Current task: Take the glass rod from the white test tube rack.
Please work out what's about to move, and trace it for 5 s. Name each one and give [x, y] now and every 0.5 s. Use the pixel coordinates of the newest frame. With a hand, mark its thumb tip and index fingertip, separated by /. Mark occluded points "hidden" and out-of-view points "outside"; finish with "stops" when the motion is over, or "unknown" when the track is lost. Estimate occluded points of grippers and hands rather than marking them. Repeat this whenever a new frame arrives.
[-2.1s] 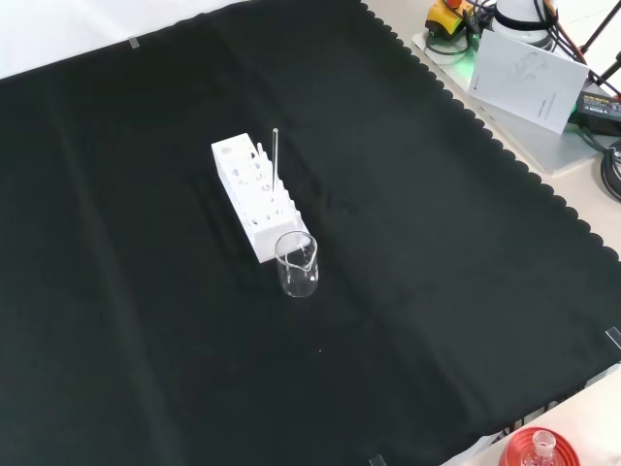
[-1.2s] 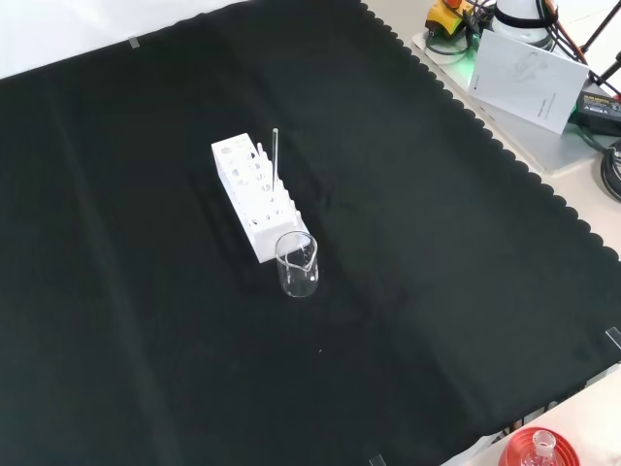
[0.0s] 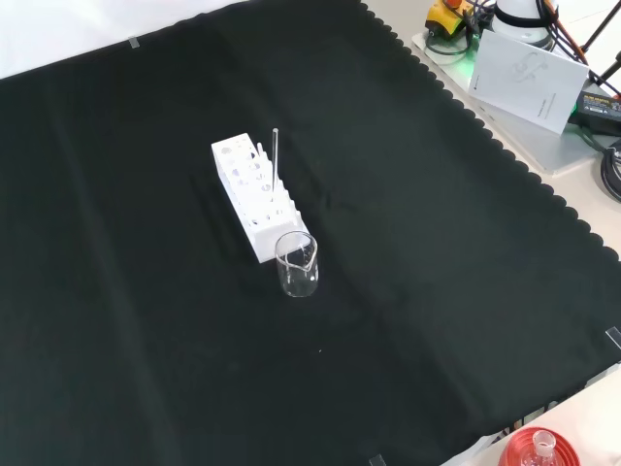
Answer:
white and black robot hand: outside outside outside outside outside outside [350, 57]/[263, 54] [347, 65]/[262, 65] [343, 78]/[259, 82] [338, 91]/[257, 99] [327, 113]/[249, 126]

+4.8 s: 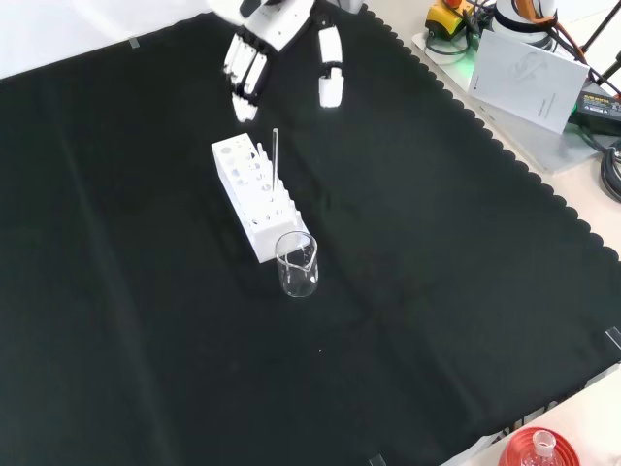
white and black robot hand: [330, 105]/[250, 117] [322, 124]/[247, 140] [321, 128]/[250, 147] [315, 132]/[253, 147] [310, 136]/[255, 148] [303, 140]/[259, 148] [296, 143]/[263, 148] [285, 142]/[269, 147] [281, 144]/[269, 148] [278, 142]/[269, 145] [279, 134]/[269, 137]

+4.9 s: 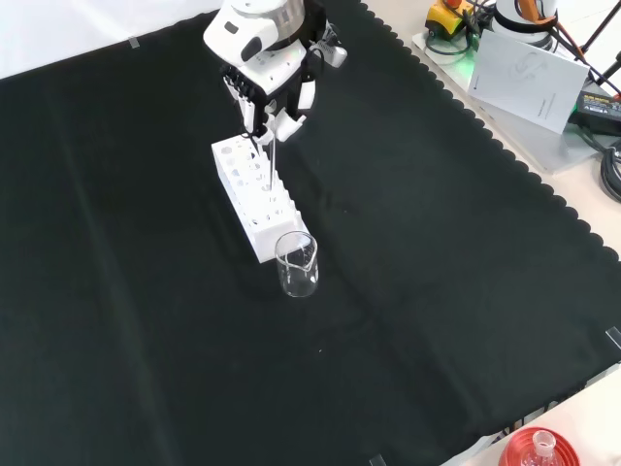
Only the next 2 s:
clear glass rod: [273, 175] [275, 163] [277, 152] [281, 141] [285, 131]
white and black robot hand: [278, 137]/[269, 140] [282, 122]/[272, 124] [286, 107]/[275, 109] [290, 95]/[279, 96] [294, 83]/[283, 84]

